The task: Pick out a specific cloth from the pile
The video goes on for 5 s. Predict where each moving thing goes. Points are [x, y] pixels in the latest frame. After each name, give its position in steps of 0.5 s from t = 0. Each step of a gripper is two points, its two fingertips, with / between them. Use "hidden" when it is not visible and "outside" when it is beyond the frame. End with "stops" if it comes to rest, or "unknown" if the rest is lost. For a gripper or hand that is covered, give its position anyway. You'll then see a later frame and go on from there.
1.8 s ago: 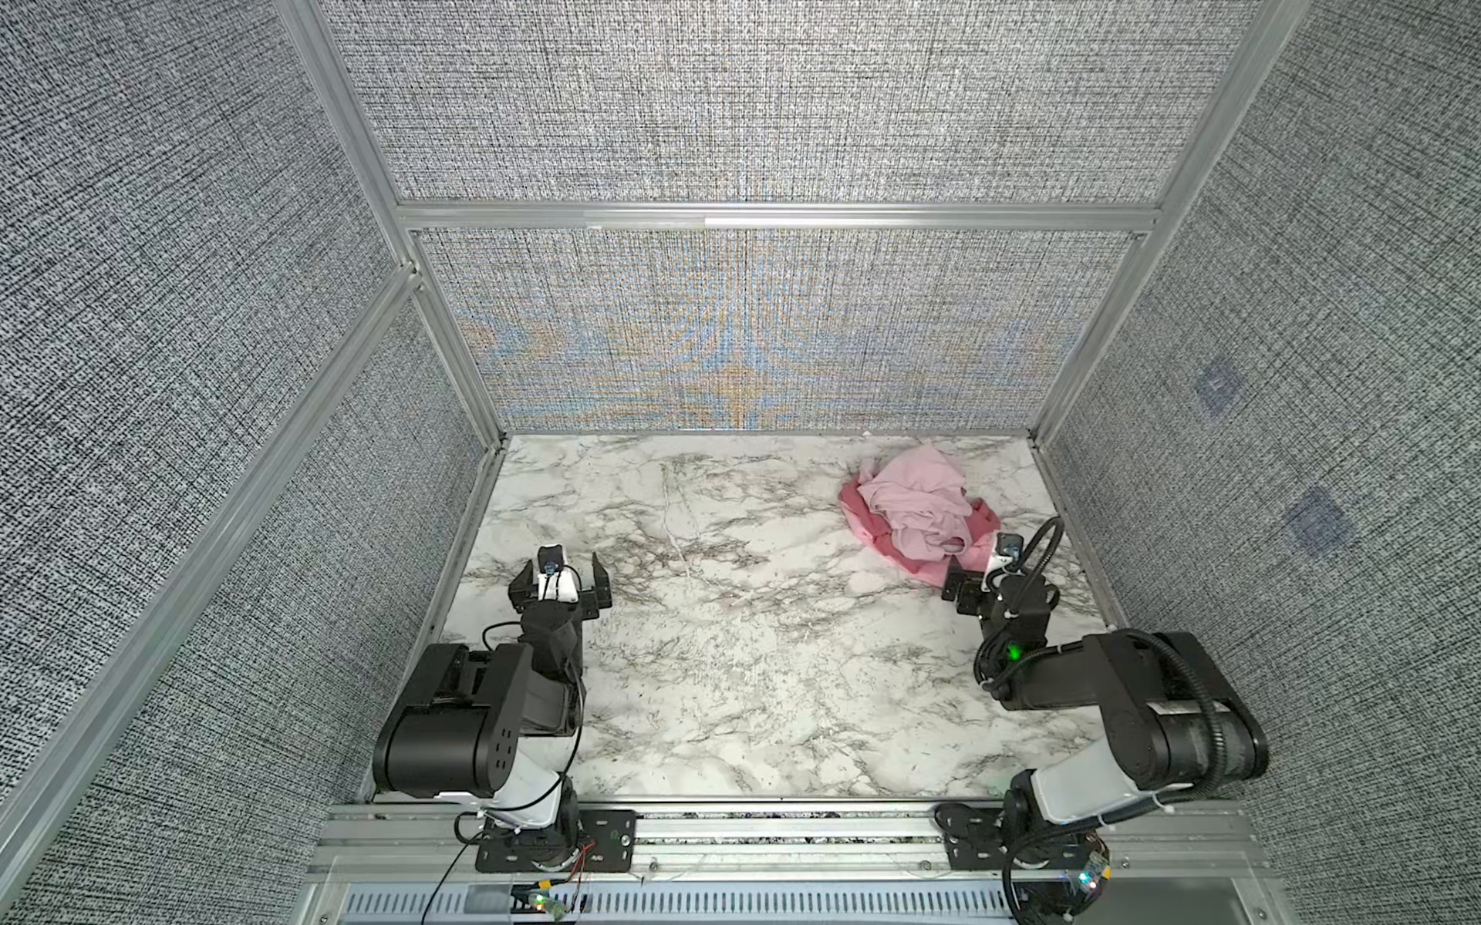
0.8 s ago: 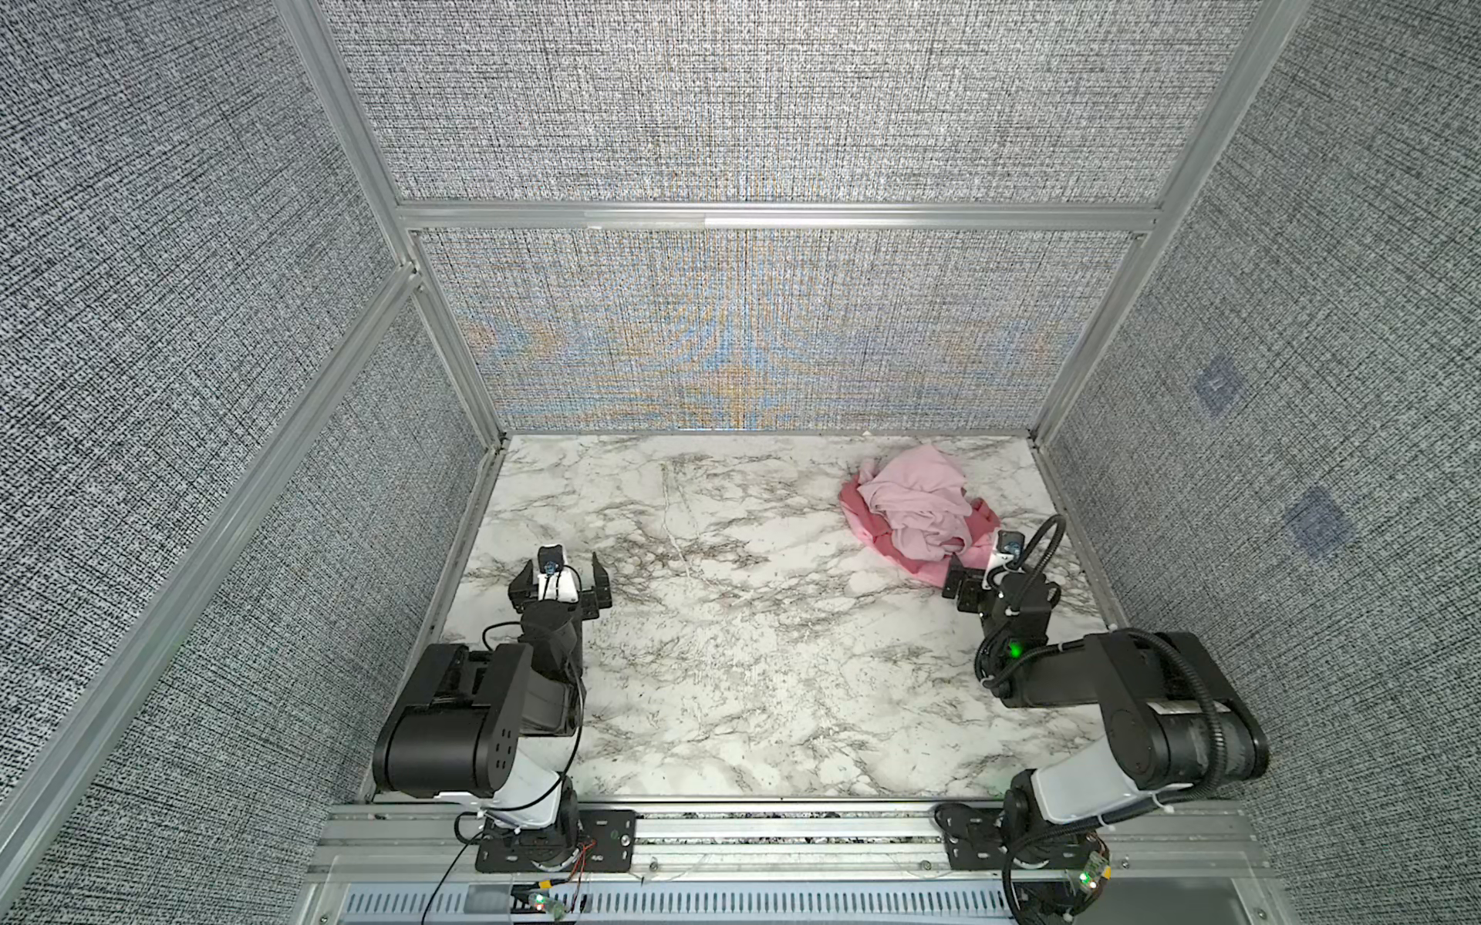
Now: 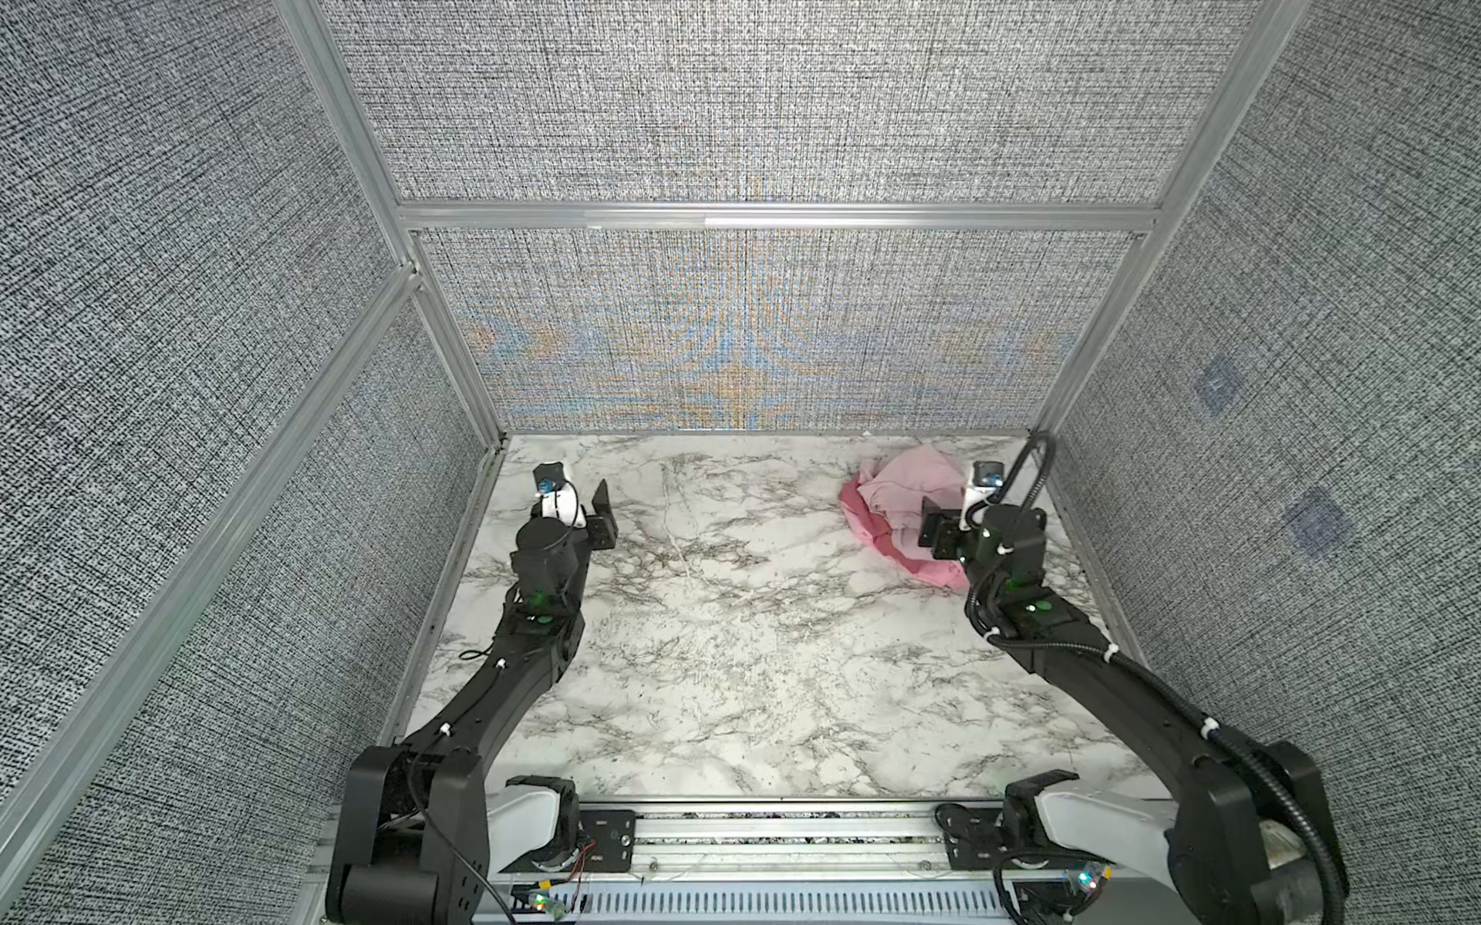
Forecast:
bright pink cloth: [916, 530] [916, 530] [916, 530] [916, 530] [916, 530] [916, 530] [916, 530] [919, 535] [925, 536] [921, 510] [901, 482]
dark red cloth: [914, 520] [914, 520] [914, 520] [914, 520] [914, 520] [914, 520] [914, 520] [915, 516] [923, 502] [940, 497] [949, 501]
pale mauve cloth: [919, 499] [919, 499] [919, 499] [919, 499] [919, 499] [919, 499] [919, 499] [924, 495] hidden hidden [990, 505]
robot's left gripper: [568, 487]/[604, 483] [630, 505]/[662, 505] [630, 511]/[661, 510] [620, 516]/[652, 514] [617, 517]/[649, 514] [615, 516]/[648, 514] [613, 516]/[645, 514] [607, 513]/[640, 511] [605, 512]/[638, 509] [602, 503]/[636, 499] [592, 487]/[627, 482]
robot's right gripper: [926, 500]/[981, 501] [859, 546]/[891, 543] [837, 522]/[852, 521] [845, 523]/[856, 522] [847, 522]/[858, 519] [851, 522]/[864, 517] [857, 523]/[859, 522] [867, 508]/[868, 508] [904, 475]/[904, 476] [934, 442]/[935, 442] [940, 385]/[941, 385]

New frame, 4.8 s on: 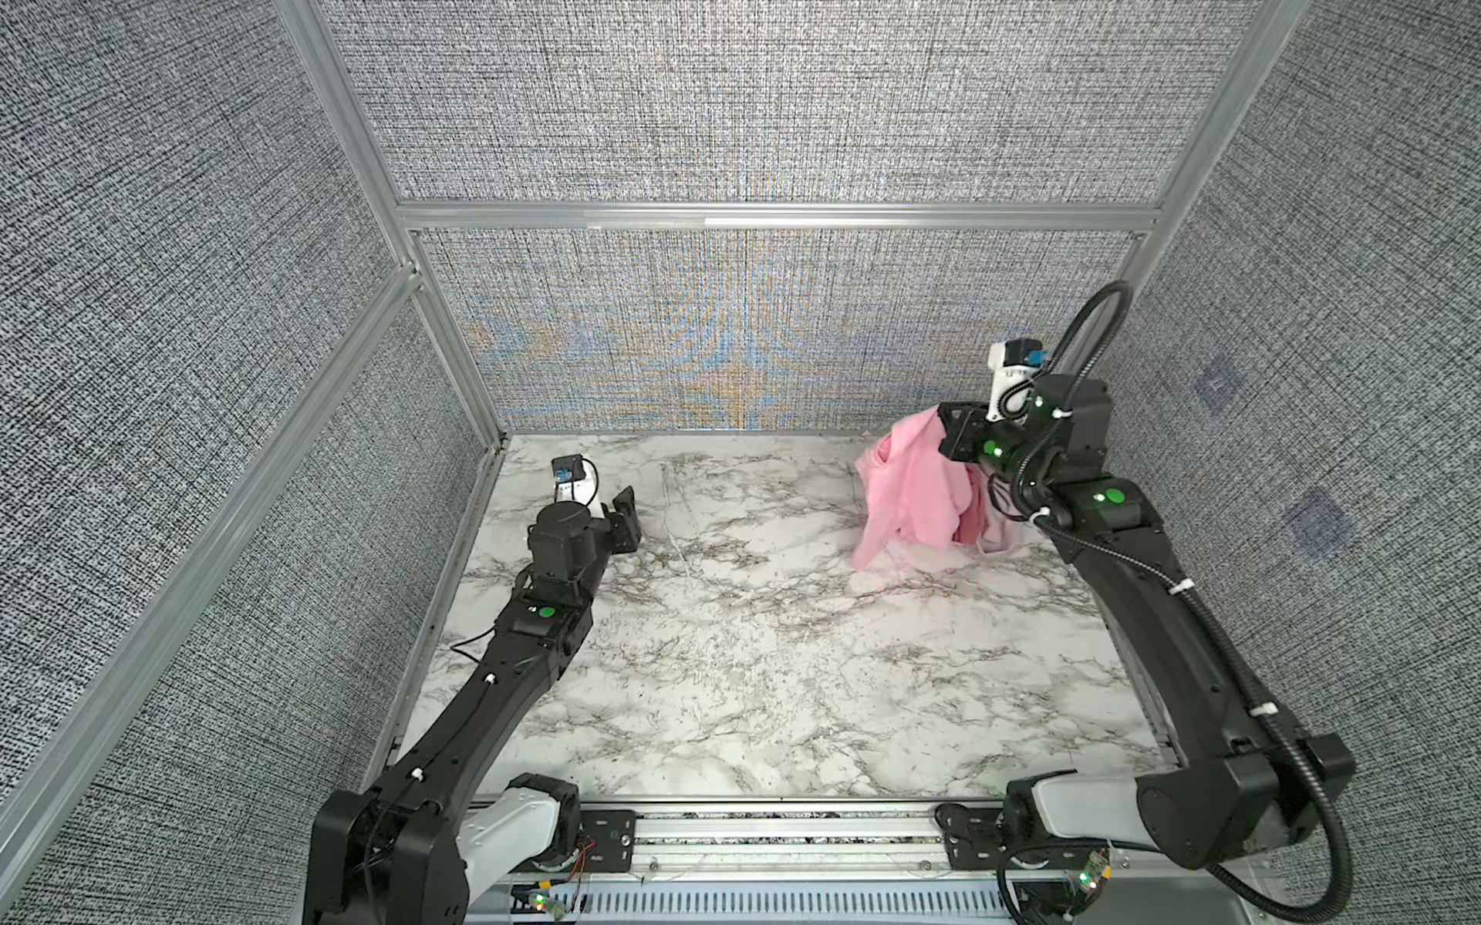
bright pink cloth: [914, 486] [882, 476] [833, 481] [761, 529] [715, 566] [678, 601] stops
robot's left gripper: [596, 494]/[630, 490] [580, 482]/[616, 475] [564, 481]/[602, 473] [521, 489]/[562, 477] [482, 520]/[526, 504] [486, 529]/[530, 514] [546, 515]/[586, 506] [686, 526]/[716, 529] [792, 554]/[819, 565] [818, 576]/[845, 591] [816, 587]/[839, 600]
robot's right gripper: [941, 406]/[942, 406] [914, 367]/[915, 367] [860, 322]/[860, 322] [730, 343]/[730, 343] [606, 414]/[607, 414] [559, 515]/[559, 515] [608, 529]/[626, 522] [771, 524]/[793, 521] [913, 552]/[943, 558] [933, 563]/[961, 574] [928, 562]/[955, 573]

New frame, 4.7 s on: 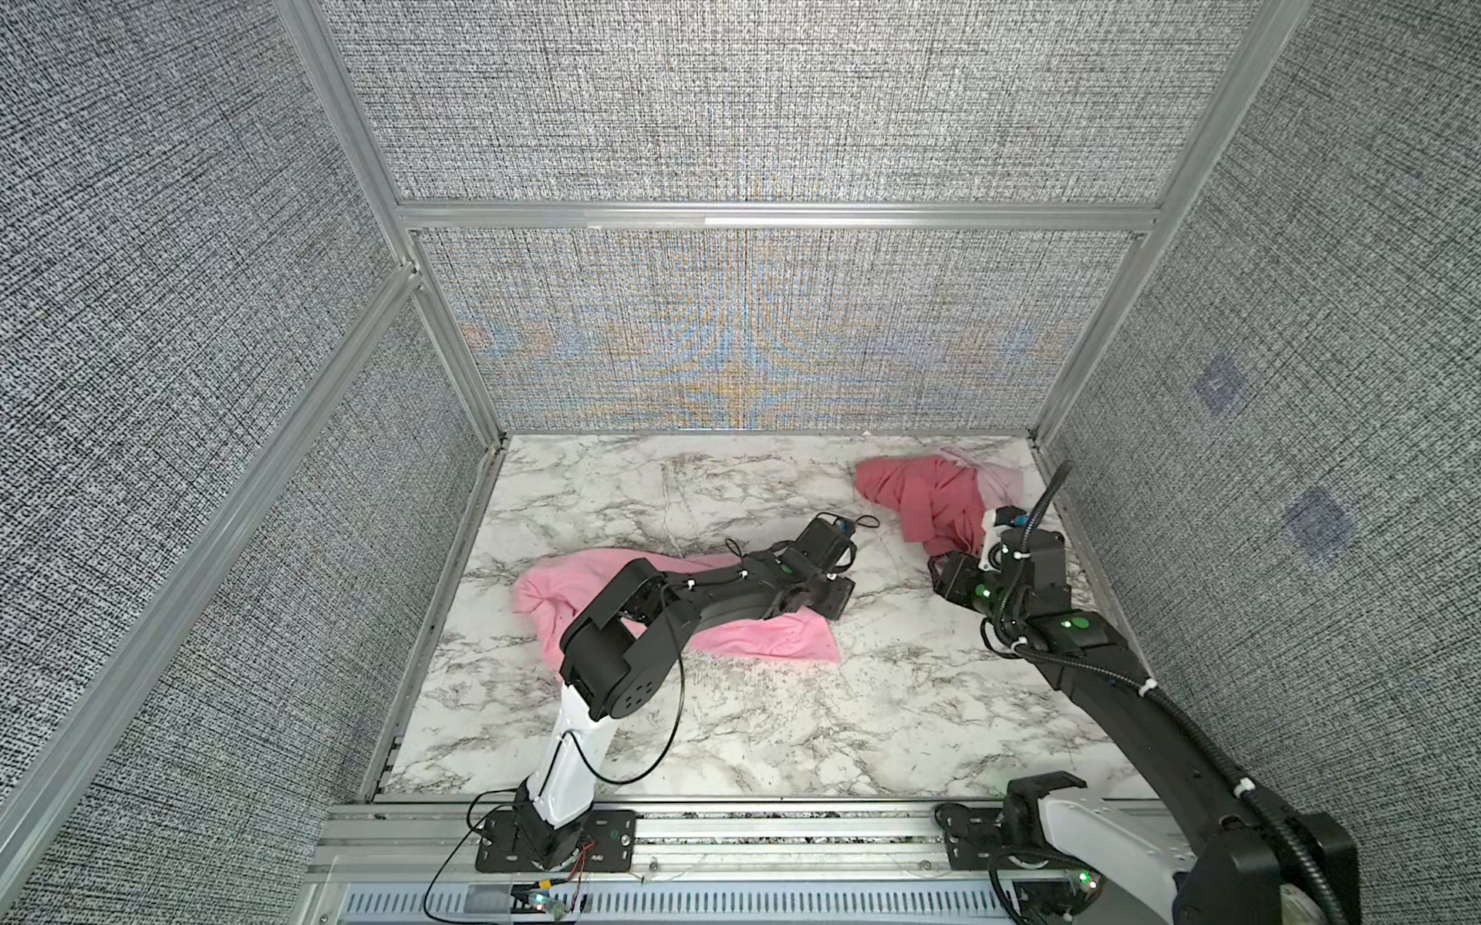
bright pink cloth: [676, 606] [675, 602] [674, 598] [651, 591] [616, 596] [599, 607] [596, 615] [595, 622] [596, 619] [601, 611] [613, 596]
robot's left gripper: [821, 581]/[848, 596] [823, 589]/[826, 591] [798, 530]/[800, 531] [699, 472]/[701, 473] [567, 496]/[569, 495] [519, 539]/[522, 538] [495, 596]/[512, 587] [529, 605]/[578, 586] [562, 601]/[598, 587] [601, 556]/[635, 549] [664, 530]/[702, 534]
robot's right gripper: [931, 561]/[958, 571] [928, 561]/[955, 572] [927, 558]/[953, 569] [919, 552]/[945, 562] [901, 518]/[924, 527] [875, 508]/[896, 517] [857, 506]/[877, 513] stops

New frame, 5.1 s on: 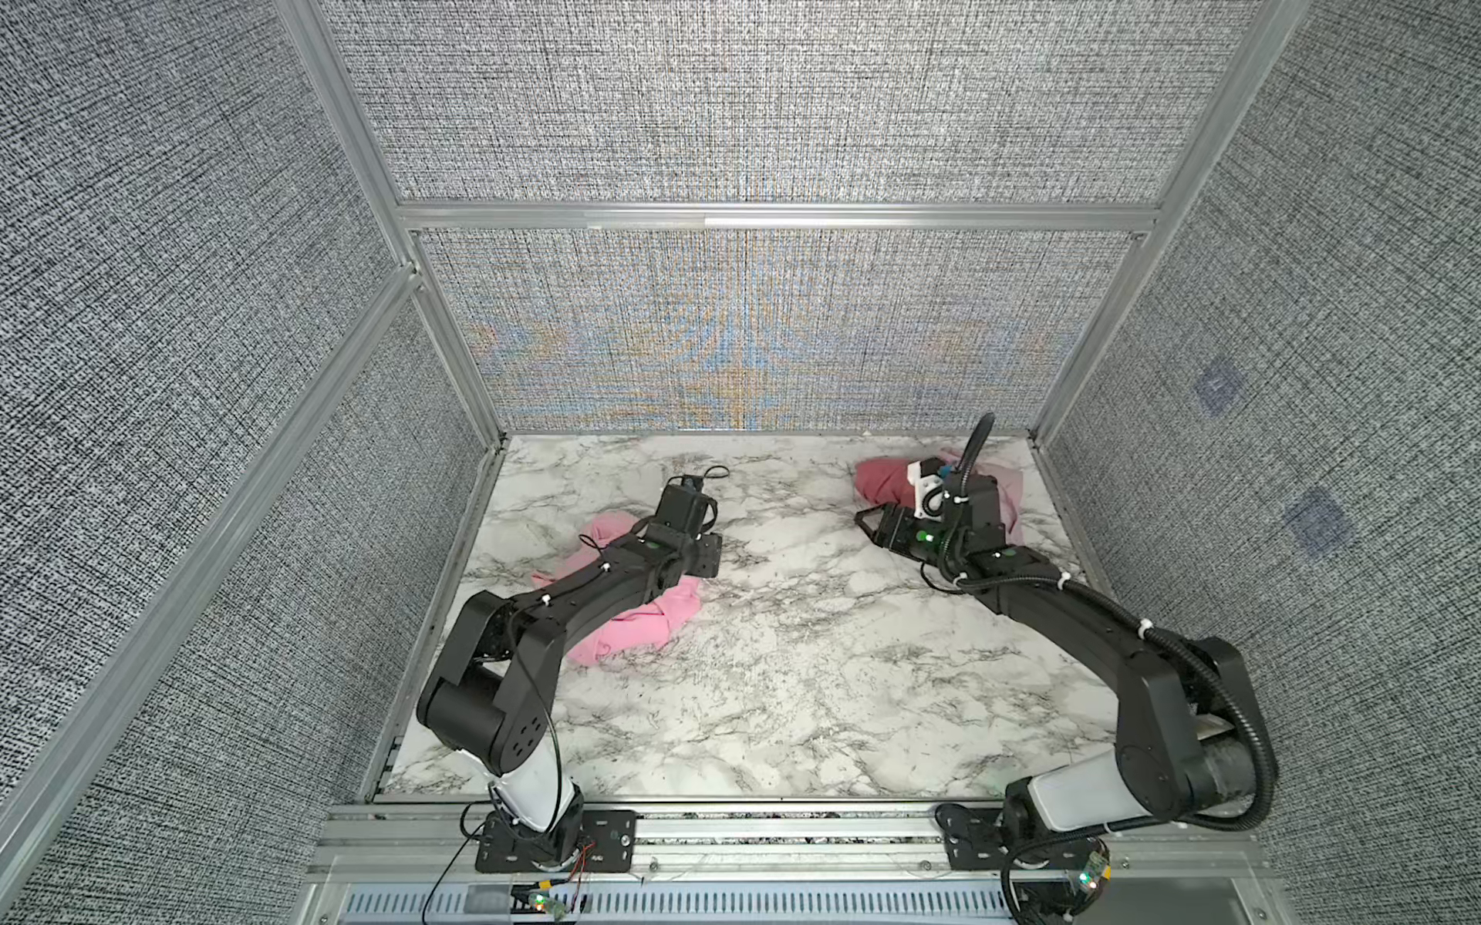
bright pink cloth: [616, 592] [616, 589] [631, 584] [646, 579] [635, 578] [627, 578] [628, 579] [619, 578] [574, 536] stops
robot's left gripper: [677, 543]/[714, 548] [680, 585]/[713, 592] [686, 590]/[687, 590] [694, 525]/[698, 525] [600, 573]/[604, 573] [585, 593]/[597, 589] [600, 577]/[619, 572] [616, 573]/[631, 568] [574, 533]/[587, 527] [587, 509]/[607, 504] [541, 535]/[598, 521]
robot's right gripper: [856, 517]/[877, 526] [859, 530]/[879, 540] [856, 525]/[876, 535] [860, 523]/[880, 533] [860, 520]/[881, 530] [857, 519]/[878, 528] [856, 520]/[877, 529] [860, 518]/[881, 528] [864, 506]/[887, 516] [931, 493]/[962, 503] [973, 554]/[1022, 565]

